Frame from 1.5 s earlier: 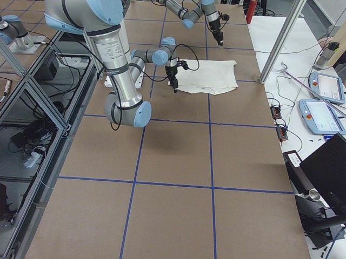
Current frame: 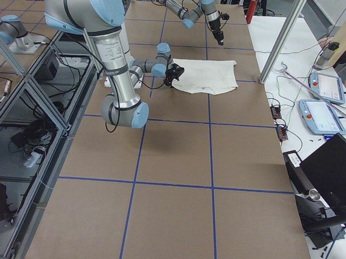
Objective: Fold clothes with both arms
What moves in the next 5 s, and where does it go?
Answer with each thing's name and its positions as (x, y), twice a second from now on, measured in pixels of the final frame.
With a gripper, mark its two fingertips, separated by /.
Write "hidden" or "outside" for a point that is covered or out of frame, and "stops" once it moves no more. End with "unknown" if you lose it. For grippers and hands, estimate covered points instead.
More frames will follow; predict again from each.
cream shirt: (204, 76) (205, 76) (205, 76) (205, 76) (204, 76) (204, 76) (204, 76) (201, 76) (193, 75) stops
robot's left gripper: (220, 46)/(222, 46) (220, 46)/(222, 46) (220, 45)/(222, 46) (198, 50)/(201, 51) (175, 57)/(178, 59) (168, 61)/(171, 63) (169, 62)/(170, 63) (171, 60)/(171, 60) (163, 53)/(163, 53) (154, 47)/(154, 47) (171, 45)/(171, 45)
robot's right gripper: (178, 81)/(172, 87) (177, 82)/(172, 87) (174, 82)/(174, 83) (174, 80)/(174, 80) (173, 81)/(172, 82) (173, 81)/(173, 81) (173, 81)/(173, 81) (173, 81)/(173, 81) (168, 78)/(168, 78) (161, 68)/(161, 69) (184, 66)/(184, 66)

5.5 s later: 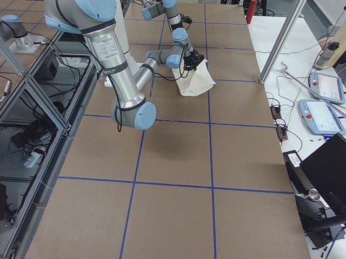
cream shirt: (193, 77) (194, 77) (197, 77) (199, 76) stops
robot's left gripper: (185, 50)/(185, 50) (192, 53)/(192, 53) (205, 54)/(206, 54) (203, 50)/(206, 51) (193, 54)/(193, 54) (185, 60)/(185, 60) (185, 61)/(185, 61) (190, 62)/(190, 62) (190, 62)/(190, 62) (181, 66)/(181, 66) (183, 62)/(183, 62)
robot's right gripper: (196, 70)/(196, 71) (204, 74)/(204, 74) (212, 77)/(212, 78) (213, 78)/(213, 78) (214, 78)/(214, 78) (214, 77)/(214, 77) stops

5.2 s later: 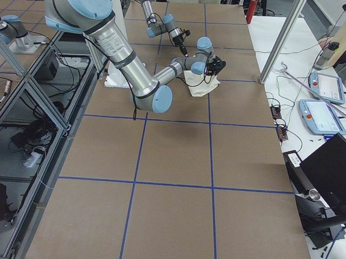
robot's left gripper: (188, 60)/(188, 60) (196, 61)/(196, 61) (195, 64)/(195, 64) (189, 66)/(189, 66) (182, 67)/(182, 67) (176, 60)/(176, 60) (181, 57)/(181, 57) (196, 51)/(196, 51) (207, 28)/(207, 28) outside outside
robot's right gripper: (216, 75)/(216, 75) (216, 75)/(216, 75) (216, 75)/(216, 75) (216, 75)/(216, 75) (216, 75)/(216, 76) (217, 77)/(216, 78) (226, 75)/(220, 83) (232, 85)/(225, 96) (232, 115)/(230, 129) (210, 146)/(212, 163) (200, 150)/(201, 168)

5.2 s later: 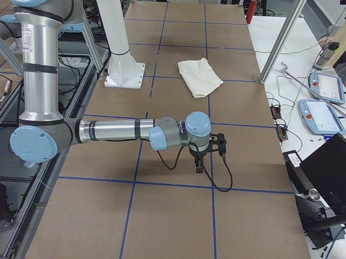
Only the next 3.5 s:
robot's right gripper: (199, 151)/(200, 169) (197, 149)/(198, 167) (191, 153)/(194, 170) (189, 155)/(193, 172) stops

